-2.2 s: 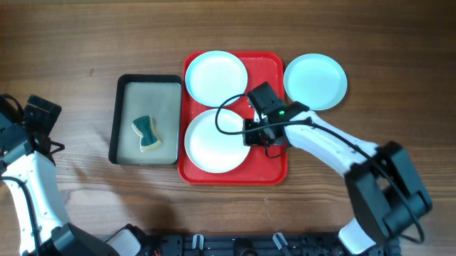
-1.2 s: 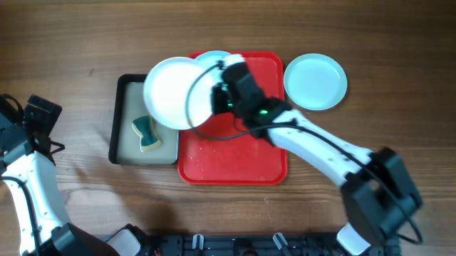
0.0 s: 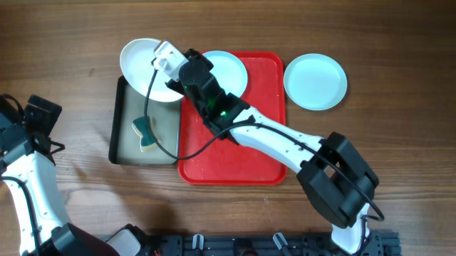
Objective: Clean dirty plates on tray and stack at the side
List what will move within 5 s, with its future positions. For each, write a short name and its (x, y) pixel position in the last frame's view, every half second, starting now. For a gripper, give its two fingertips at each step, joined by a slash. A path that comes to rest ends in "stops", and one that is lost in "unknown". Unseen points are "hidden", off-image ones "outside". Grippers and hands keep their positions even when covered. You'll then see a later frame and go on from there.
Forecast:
white plate: (154, 70) (142, 75) (145, 73) (146, 85) (151, 103) (197, 92) (294, 58) (323, 77) (320, 83) (318, 82) (316, 81)
robot's right gripper: (172, 48)/(172, 48) (144, 54)/(144, 53) (149, 58)/(149, 57) (167, 54)/(167, 54) (166, 86)/(167, 86) (230, 74)/(230, 74) (335, 53)/(335, 53) (357, 87)/(357, 88) (340, 89)/(351, 94) (241, 77)/(260, 76) (230, 79)/(248, 78)

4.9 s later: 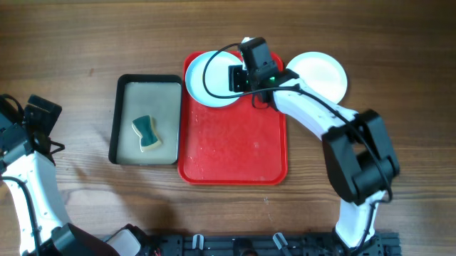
light blue plate: (216, 79) (225, 91) (229, 98) (230, 103) (237, 101) (240, 99) (240, 99) (237, 99) (234, 109) stops
robot's left gripper: (27, 136)/(45, 103) (27, 136)/(45, 103) (27, 136)/(45, 103) (27, 136)/(45, 103) (27, 136)/(45, 103) (27, 136)/(45, 103) (24, 134)/(43, 101) (104, 111)/(122, 91) (167, 89)/(202, 86) (149, 109)/(167, 103) (139, 136)/(154, 128)
robot's right gripper: (230, 74)/(249, 72) (249, 86)/(249, 86) (263, 100)/(271, 100) (255, 92)/(263, 91) (270, 95)/(271, 95) (261, 105)/(273, 103) (261, 107)/(275, 105) (262, 107)/(268, 107) stops

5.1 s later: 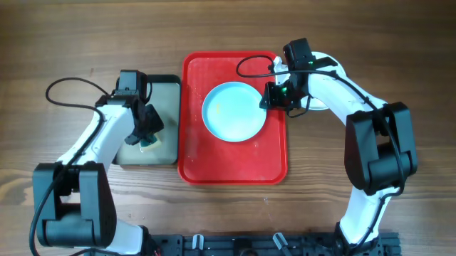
green and yellow sponge: (147, 133) (147, 133) (146, 134) (146, 134) (145, 135) hidden (146, 96) (149, 101) (153, 106) (152, 107) (145, 99)
robot's left gripper: (141, 135)/(155, 127) (142, 135)/(153, 131) (141, 138)/(151, 134) (141, 137)/(151, 134) (146, 138)/(146, 138) (142, 100)/(142, 100) (145, 100)/(146, 100) (151, 108)/(151, 108) (154, 110)/(154, 110) (155, 112)/(155, 112) (144, 104)/(144, 104)

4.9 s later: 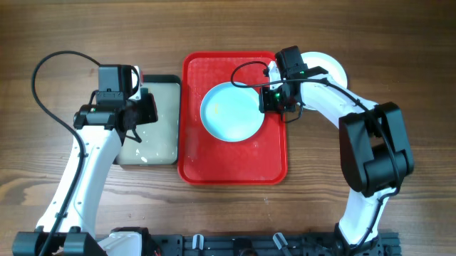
light blue plate: (232, 112) (232, 112) (231, 110) (230, 109) (224, 111) (222, 112) (223, 111) (224, 111) (222, 112) (218, 114) (219, 114)
green and yellow sponge: (146, 103) (142, 81) (148, 87) (160, 88) (188, 98) (201, 107) (205, 113) (209, 114) (236, 121) (197, 98) (201, 113)
robot's left gripper: (145, 107)/(145, 107) (141, 85)/(141, 85) (139, 72)/(139, 72) (162, 78)/(162, 78) (199, 90)/(199, 90) (206, 109)/(206, 109) (207, 116)/(207, 116) (214, 115)/(214, 115) (240, 126)/(241, 126) (198, 96)/(198, 96) (204, 117)/(204, 117)
robot's right gripper: (260, 108)/(261, 108) (260, 108)/(261, 109) (259, 109)/(259, 109) (259, 108)/(259, 108) (251, 112)/(251, 113) (251, 113)/(251, 113) (251, 113)/(251, 113) (252, 113)/(252, 113) (252, 113)/(252, 113) (247, 115)/(248, 115) (247, 115)/(247, 115)

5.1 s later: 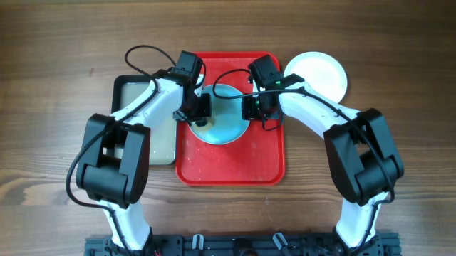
light blue plate: (219, 114) (219, 114) (217, 114) (217, 114) (217, 114) (217, 114) (217, 114) (217, 109) (205, 95) (178, 86) (151, 87)
green and yellow sponge: (202, 116) (223, 116) (169, 98) (137, 108) (137, 113) stops
robot's left gripper: (205, 117)/(205, 117) (228, 118)/(228, 118) (169, 98)/(169, 98) (136, 108)/(137, 108) (130, 114)/(147, 113) (54, 73)/(88, 57) outside/(17, 88) stops
robot's right gripper: (247, 115)/(247, 115) (247, 115)/(247, 115) (247, 115)/(247, 115) (247, 114)/(247, 114) (247, 114)/(247, 114) (246, 114)/(248, 114) (245, 110)/(248, 110) (246, 109)/(246, 109) (244, 85)/(244, 85) (202, 80)/(202, 80) (184, 81)/(184, 81)

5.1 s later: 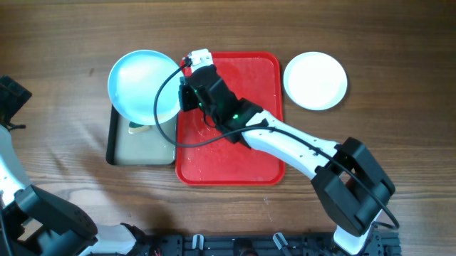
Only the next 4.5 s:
light blue plate: (146, 87) (142, 89) (138, 87) (134, 78) (137, 76) (140, 78) (143, 84) (142, 90) (216, 82) (309, 72)
robot's right gripper: (180, 78)/(180, 78) (165, 68)/(166, 68) (155, 59)/(155, 58) (135, 61)/(135, 60) (138, 62)/(138, 62) (140, 65)/(140, 65) (145, 71)/(145, 70) (168, 70)/(168, 70) (240, 50)/(240, 50) (363, 72)/(364, 72)

